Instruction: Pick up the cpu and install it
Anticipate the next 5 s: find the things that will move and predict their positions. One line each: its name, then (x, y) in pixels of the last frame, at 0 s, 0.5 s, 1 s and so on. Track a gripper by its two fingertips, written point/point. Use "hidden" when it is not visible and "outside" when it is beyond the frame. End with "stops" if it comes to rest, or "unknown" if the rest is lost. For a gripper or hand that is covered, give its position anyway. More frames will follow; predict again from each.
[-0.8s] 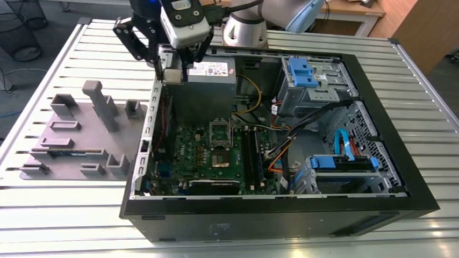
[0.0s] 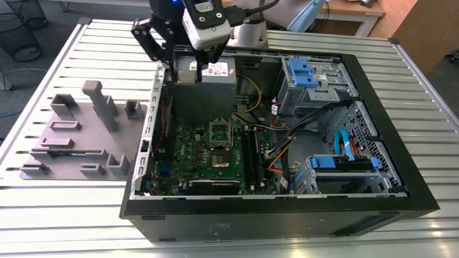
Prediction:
square silver CPU chip: (187, 77) (196, 78) (206, 78) (215, 79) (220, 79) (220, 80) (220, 81) (220, 82) (220, 84) (220, 87) (220, 91)
gripper: (200, 86)/(179, 86) (211, 87)/(190, 86) (221, 87)/(201, 87) (228, 87)/(208, 87) (231, 87)/(210, 87) (231, 87)/(210, 87) (231, 88)/(210, 88) (231, 90)/(210, 89) (231, 92)/(210, 92) (231, 95)/(210, 95) (231, 98)/(211, 98)

